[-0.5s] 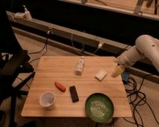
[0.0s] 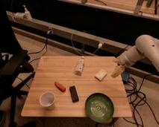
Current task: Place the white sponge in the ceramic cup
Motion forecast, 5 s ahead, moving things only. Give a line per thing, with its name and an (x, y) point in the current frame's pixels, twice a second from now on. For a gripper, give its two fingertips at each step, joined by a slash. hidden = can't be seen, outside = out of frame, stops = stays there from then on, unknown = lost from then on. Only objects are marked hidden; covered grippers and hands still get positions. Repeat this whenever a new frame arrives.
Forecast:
robot's right gripper: (113, 77)/(114, 63) (113, 77)/(114, 63) (113, 77)/(114, 63) (112, 76)/(113, 64) (111, 73)/(111, 65) (110, 75)/(110, 67) (111, 76)/(109, 62) (109, 78)/(105, 68) (108, 75)/(105, 67) (107, 75)/(104, 67) (110, 69)/(106, 61)

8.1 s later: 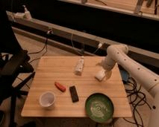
robot's right gripper: (106, 80)/(97, 68) (104, 76)/(99, 68) (104, 78)/(99, 70) (106, 78)/(98, 66) (104, 81)/(96, 69) (101, 81)/(95, 73) (101, 80)/(96, 73) stops

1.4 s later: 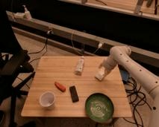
robot's right gripper: (105, 77)/(99, 67) (105, 81)/(97, 68) (101, 82)/(95, 72) (101, 80)/(96, 73) stops

